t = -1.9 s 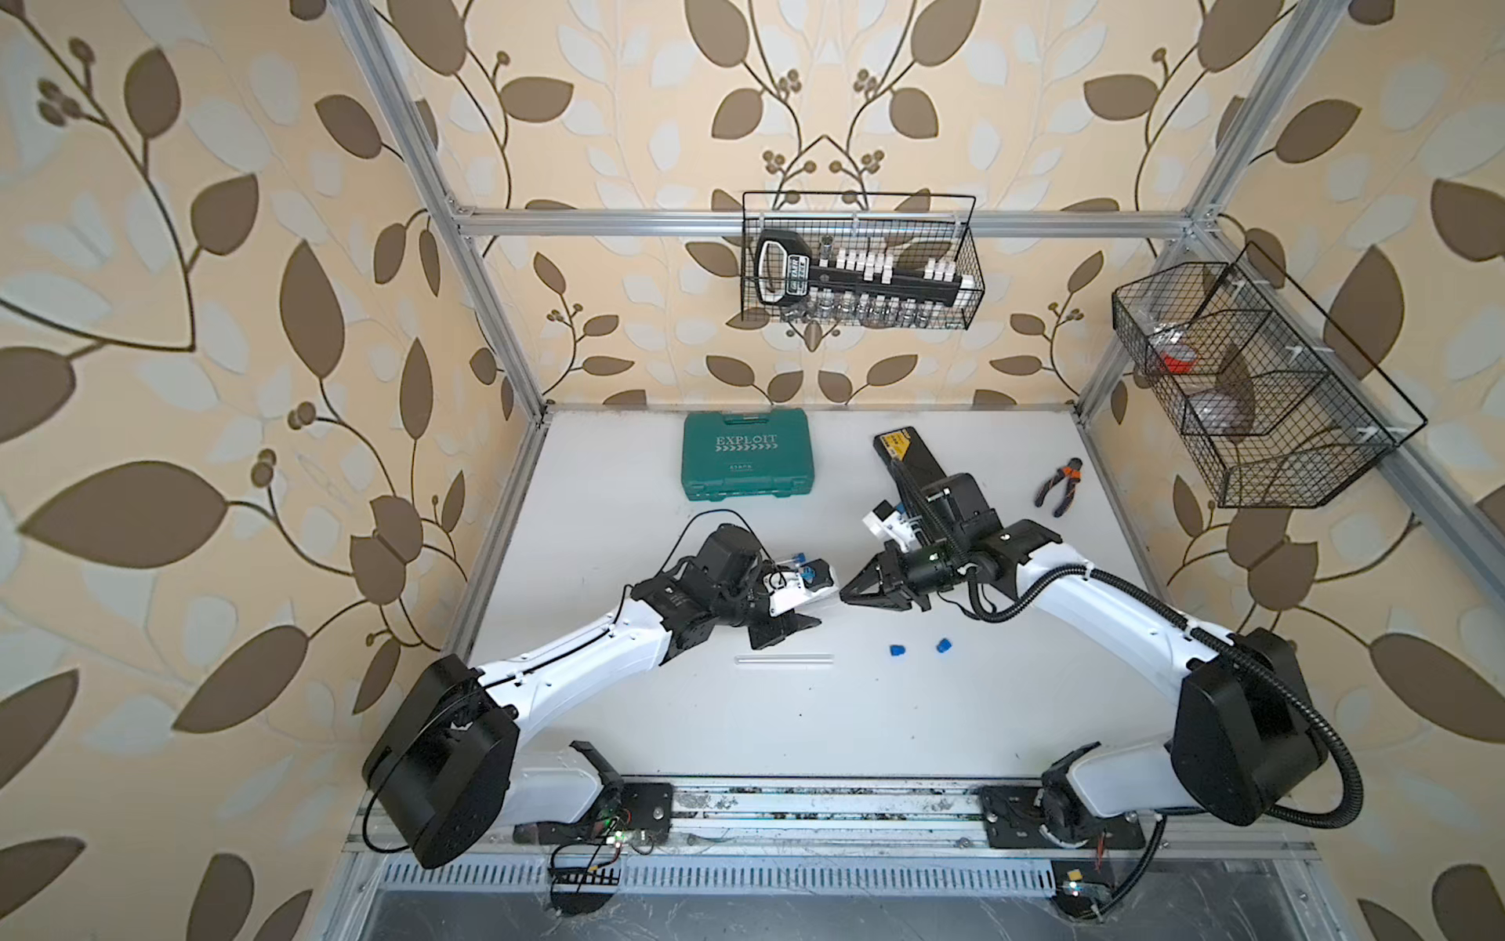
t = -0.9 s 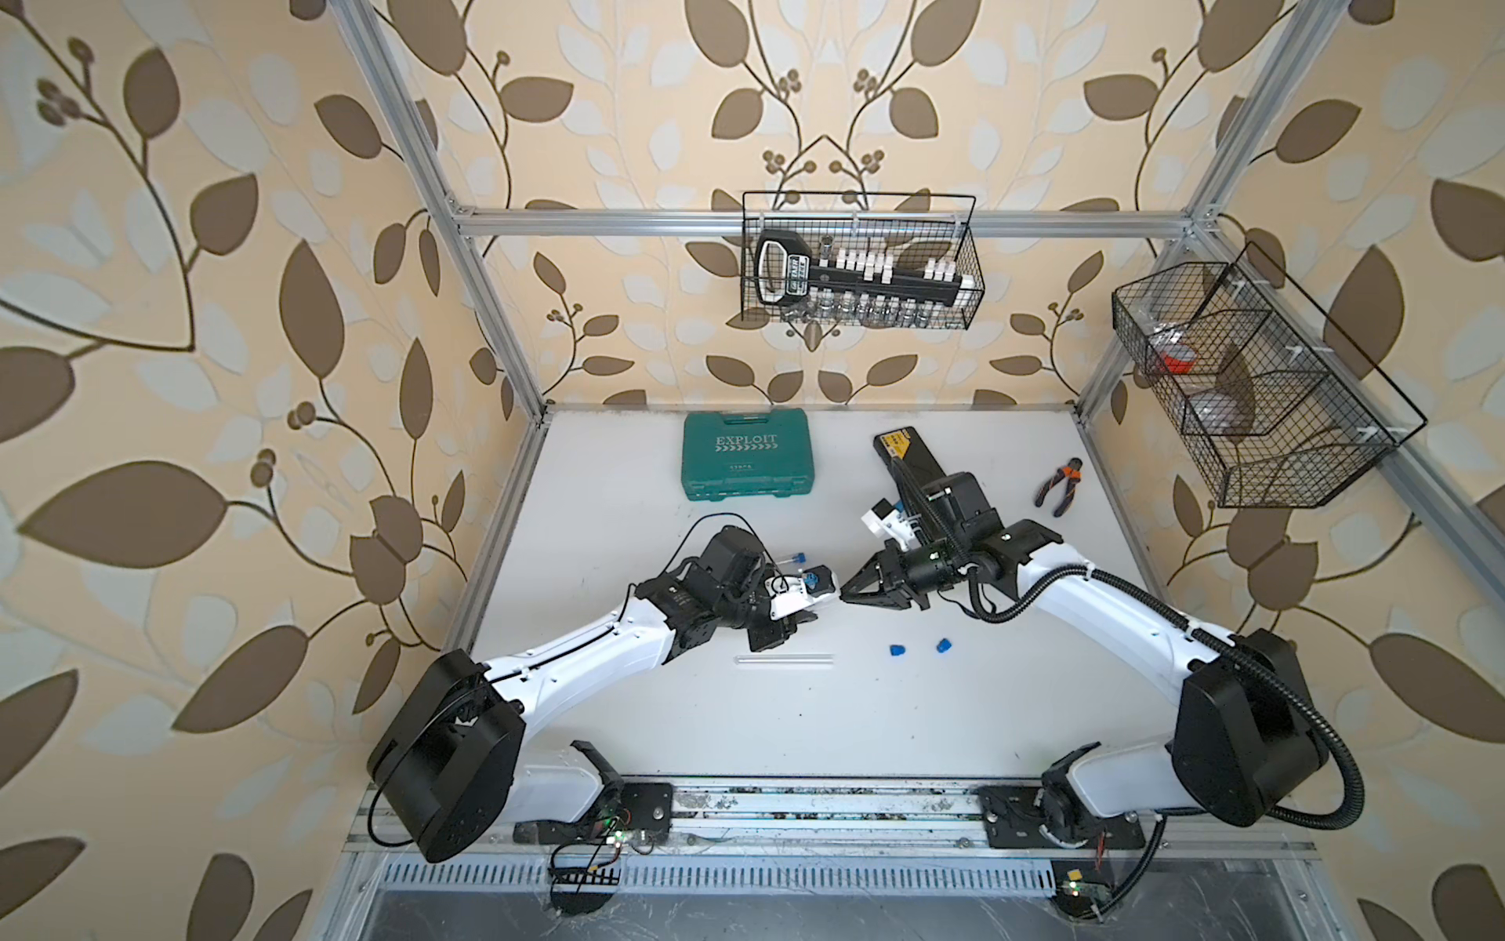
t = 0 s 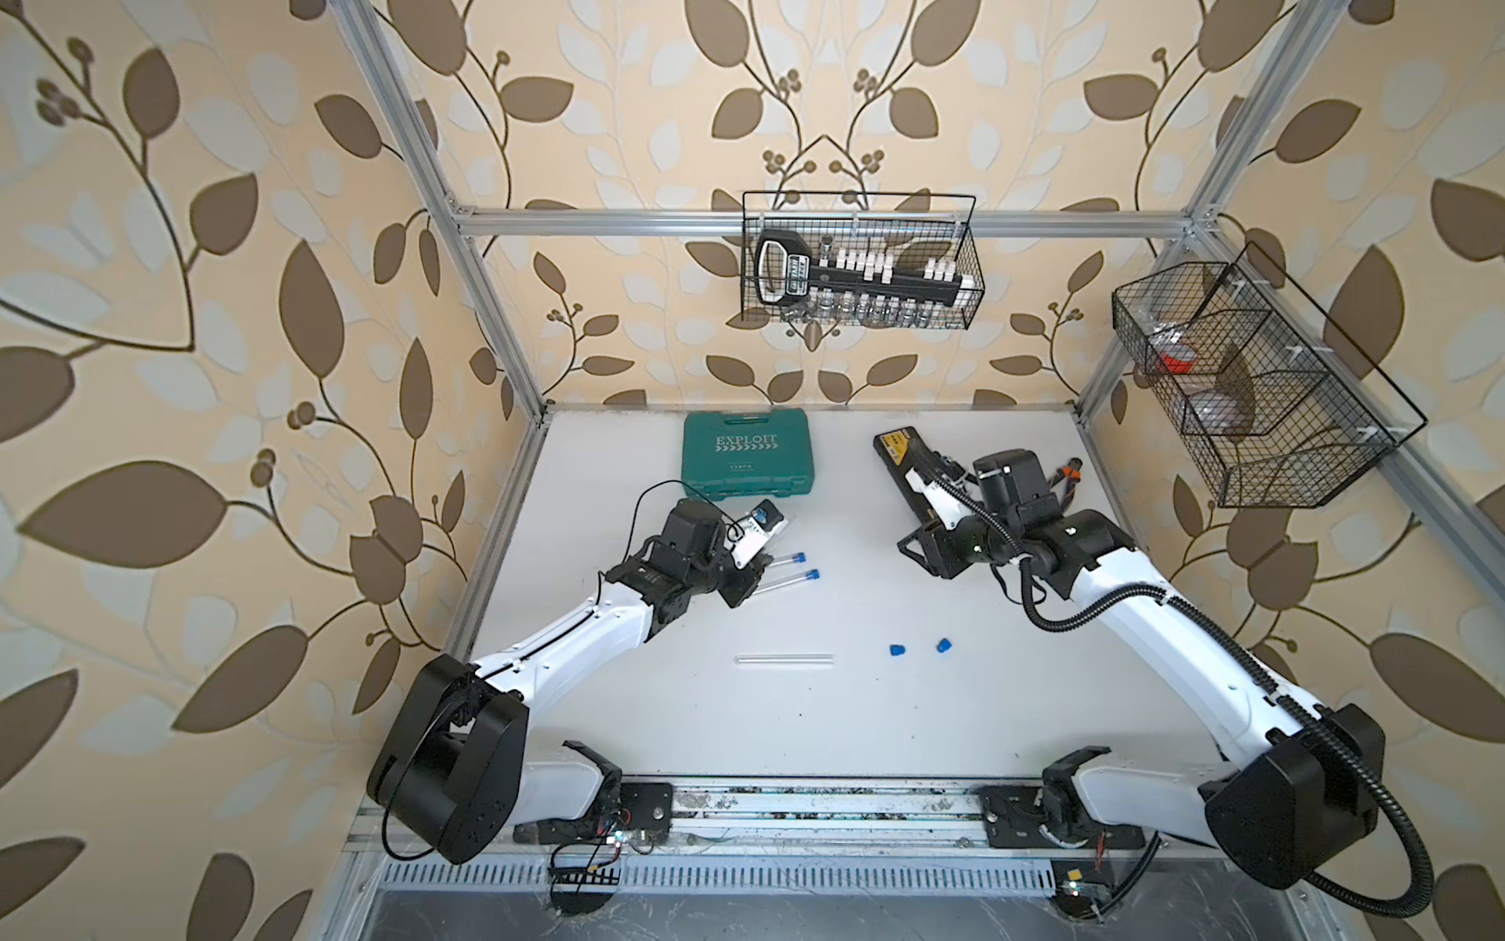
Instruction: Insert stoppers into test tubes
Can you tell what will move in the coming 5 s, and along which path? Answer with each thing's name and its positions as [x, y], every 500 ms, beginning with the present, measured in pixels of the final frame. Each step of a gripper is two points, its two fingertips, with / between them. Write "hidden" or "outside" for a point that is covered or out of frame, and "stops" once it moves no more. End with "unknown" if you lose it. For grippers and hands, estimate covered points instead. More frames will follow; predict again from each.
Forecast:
blue stopper: [896, 649] hidden hidden hidden hidden hidden [884, 611] stops
robot's right gripper: [899, 547]/[921, 533] [902, 650]/[907, 617] [894, 658]/[897, 631] [891, 652]/[892, 639] [894, 643]/[895, 637] [867, 597]/[871, 597] [885, 598]/[889, 600] [894, 611]/[904, 618] [897, 596]/[918, 610] [904, 597]/[919, 607] [895, 608]/[908, 619]

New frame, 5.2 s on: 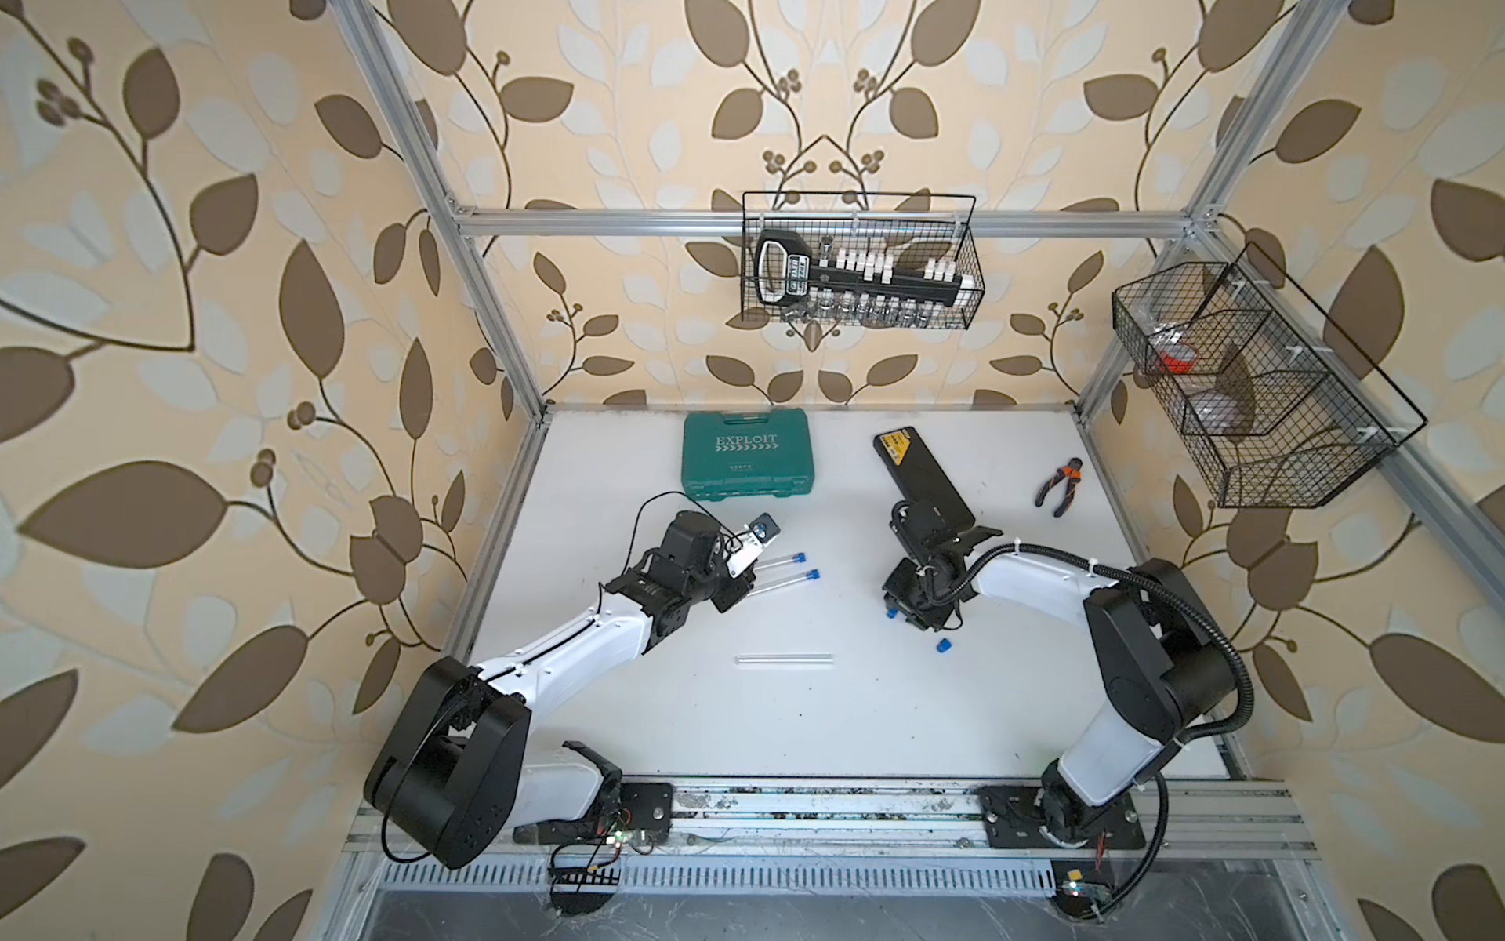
blue stopper: [891, 614] [894, 616] [897, 618] [902, 618] [913, 617] [923, 615] [919, 616] [908, 609] [905, 612] [891, 595] [882, 593]
robot's left gripper: [748, 554]/[752, 560] [746, 556]/[751, 563] [746, 557]/[751, 563] [747, 557]/[752, 563] [752, 561]/[756, 568] [753, 562]/[757, 569] [754, 562]/[757, 569] [754, 562]/[757, 569] [759, 565]/[763, 572] [813, 610]/[816, 619] [829, 613]/[832, 621]
robot's right gripper: [891, 605]/[908, 618] [897, 611]/[902, 614] [896, 607]/[910, 618] [903, 611]/[905, 613] [909, 598]/[920, 609] [934, 604]/[942, 611] [925, 611]/[926, 612] [908, 603]/[919, 613] [907, 604]/[918, 615] [882, 579]/[892, 593] [879, 585]/[888, 600]

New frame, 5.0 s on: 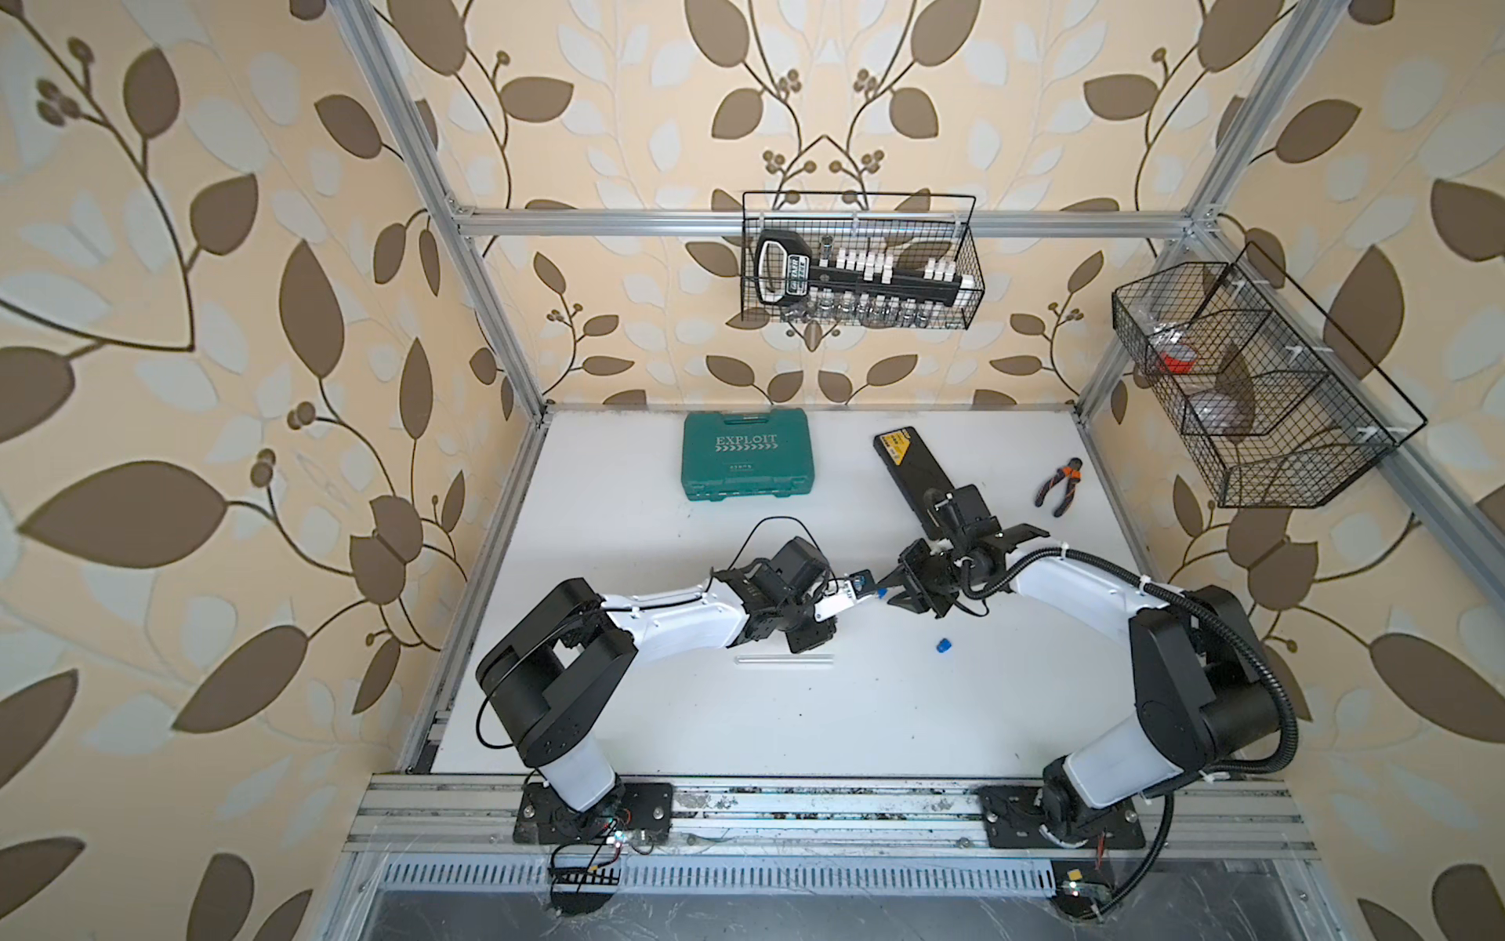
blue stopper: [882, 593] [880, 595] [880, 598] [880, 598] hidden hidden hidden [903, 612] stops
robot's left gripper: [829, 613]/[832, 621] [833, 608]/[836, 616] [826, 606]/[829, 614] [781, 557]/[786, 564] [765, 550]/[770, 556] [764, 546]/[769, 552] stops
robot's right gripper: [879, 585]/[888, 600] [877, 581]/[886, 596] [894, 578]/[903, 591] [905, 537]/[927, 535] [873, 604]/[893, 598] [879, 600]/[890, 597] [882, 592]/[889, 592] [902, 606]/[912, 613] [900, 607]/[914, 620] [903, 569]/[924, 577] [918, 594]/[938, 588]

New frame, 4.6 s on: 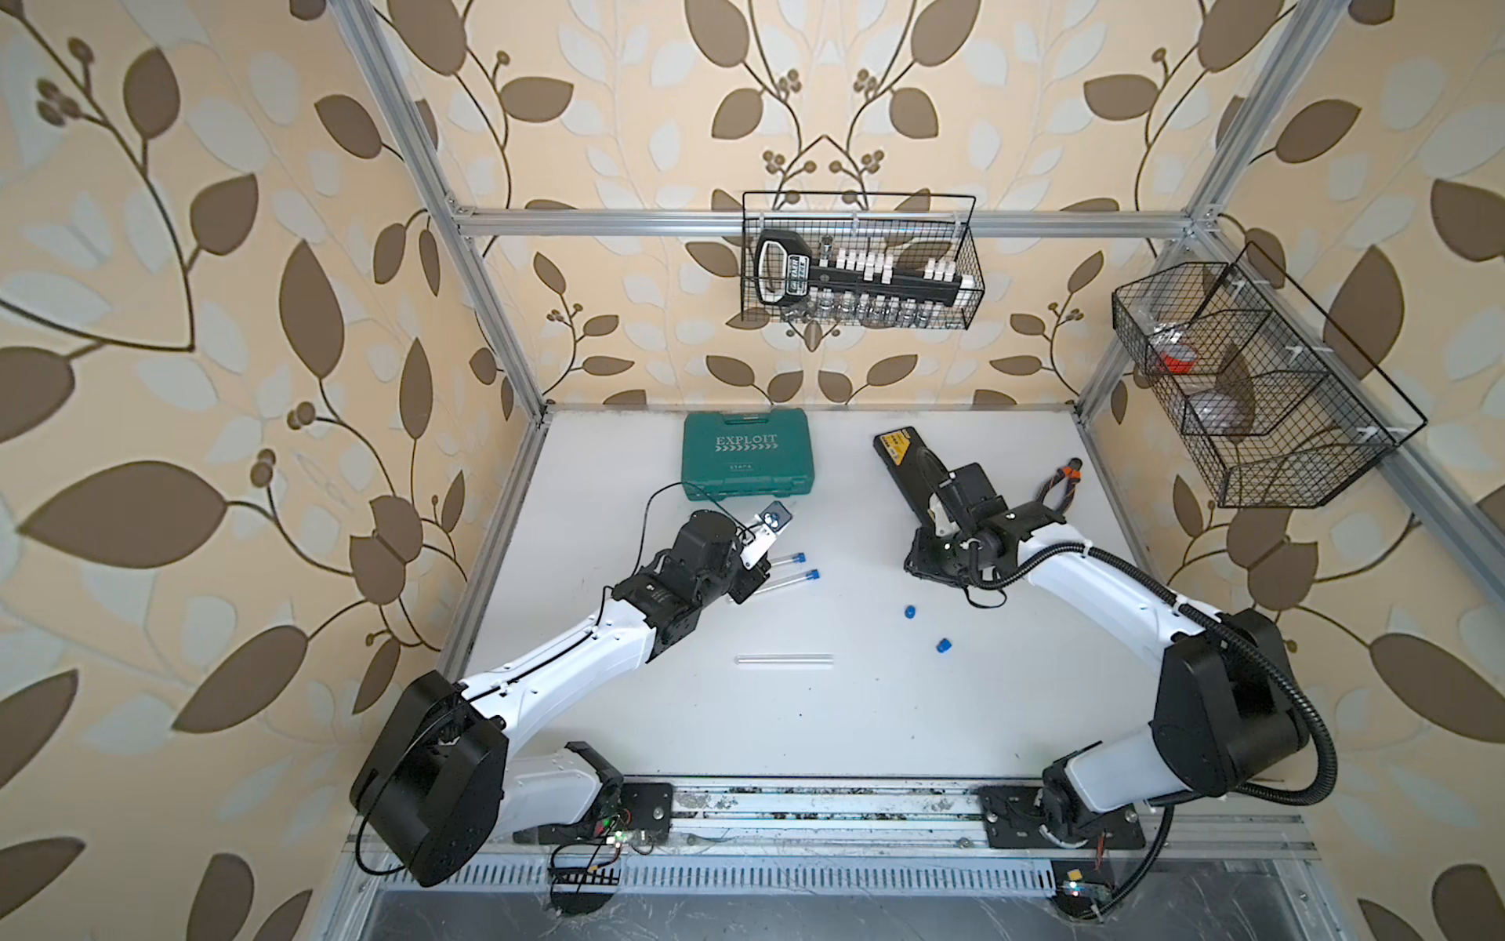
blue stopper: [943, 645] [943, 645] [943, 645] [943, 645] [947, 650] [945, 654] [943, 654] [937, 657] [927, 655] [910, 628] [889, 624]
robot's left gripper: [759, 537]/[765, 543] [759, 537]/[765, 543] [759, 542]/[764, 549] [763, 556]/[768, 563] [767, 557]/[771, 564] [769, 558]/[773, 566] [769, 558]/[773, 565] [768, 561]/[772, 568] [767, 561]/[772, 568] [772, 594]/[773, 602] [788, 599]/[787, 607]
robot's right gripper: [906, 566]/[928, 571] [919, 594]/[939, 587] [942, 624]/[947, 597] [965, 653]/[957, 625] [953, 658]/[946, 636] [953, 660]/[948, 645] [951, 662]/[947, 650] [945, 662]/[943, 656] [933, 665]/[933, 661] [917, 635]/[917, 631] [881, 623]/[881, 620]

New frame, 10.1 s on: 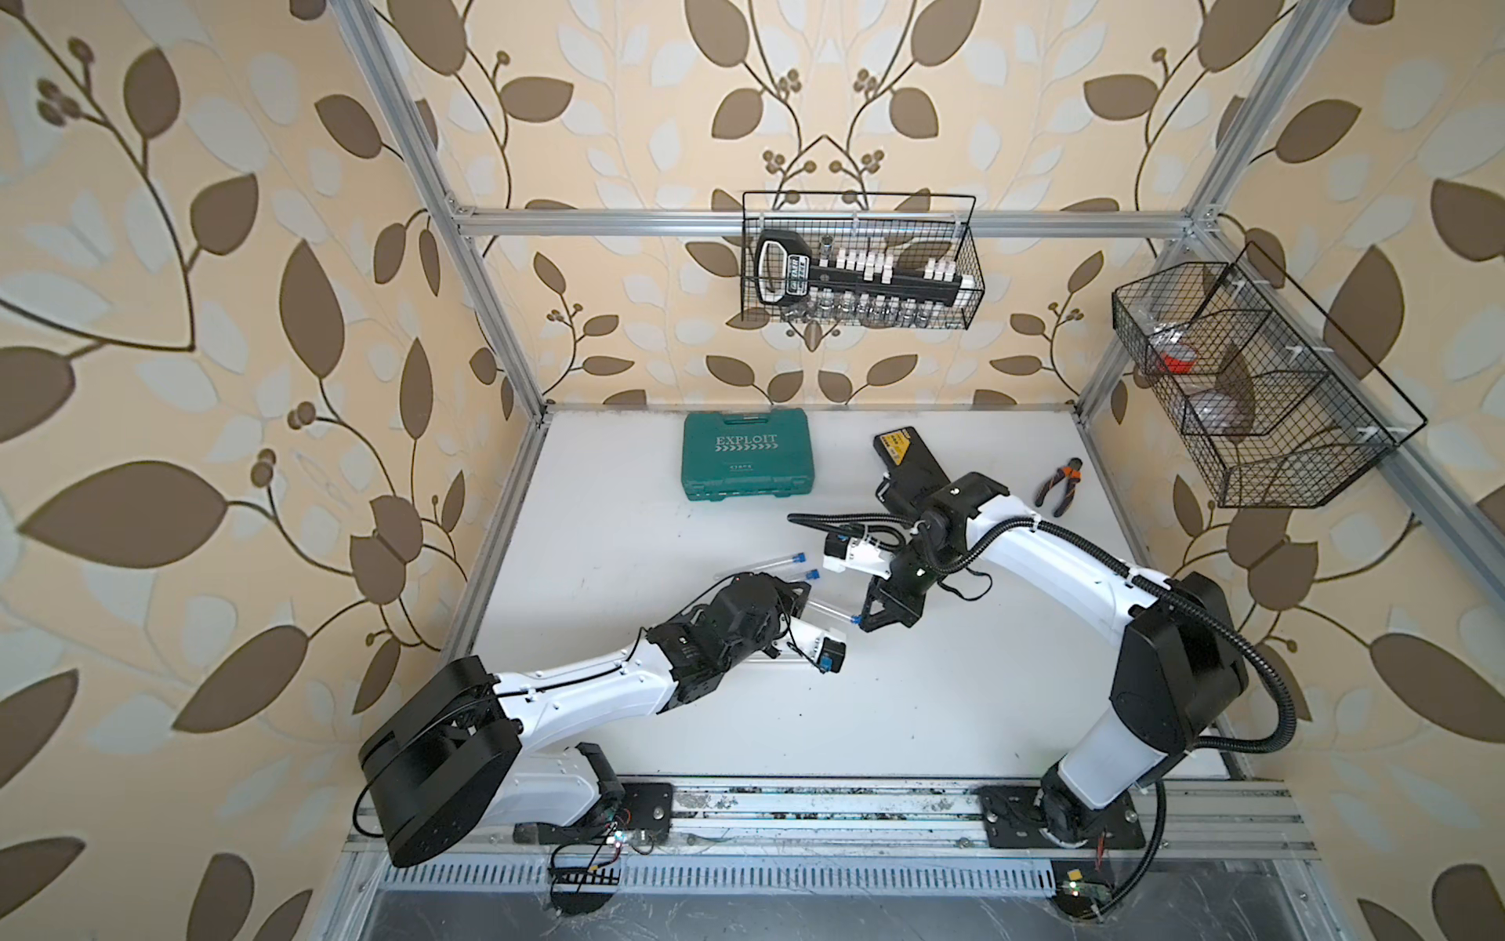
clear test tube: [816, 605] [811, 605] [808, 606] [803, 615] [804, 620] [800, 625] [801, 622] [804, 617] [807, 643] [802, 637] [793, 621]
robot's left gripper: [808, 591]/[806, 598] [805, 591]/[804, 599] [803, 595]/[802, 603] [804, 609]/[804, 618] [808, 622]/[809, 631] [808, 640]/[808, 649] [803, 638]/[804, 647] [831, 617]/[831, 626] [816, 645]/[815, 654] [795, 631]/[795, 640] [786, 625]/[787, 633]
robot's right gripper: [861, 625]/[862, 622] [858, 617]/[859, 615] [855, 616]/[856, 613] [853, 622]/[853, 619] [856, 630]/[856, 627] [854, 639]/[853, 636] [847, 632]/[847, 629] [830, 626]/[830, 594] [885, 570]/[899, 536] [911, 534]/[936, 520] [913, 533]/[938, 522]

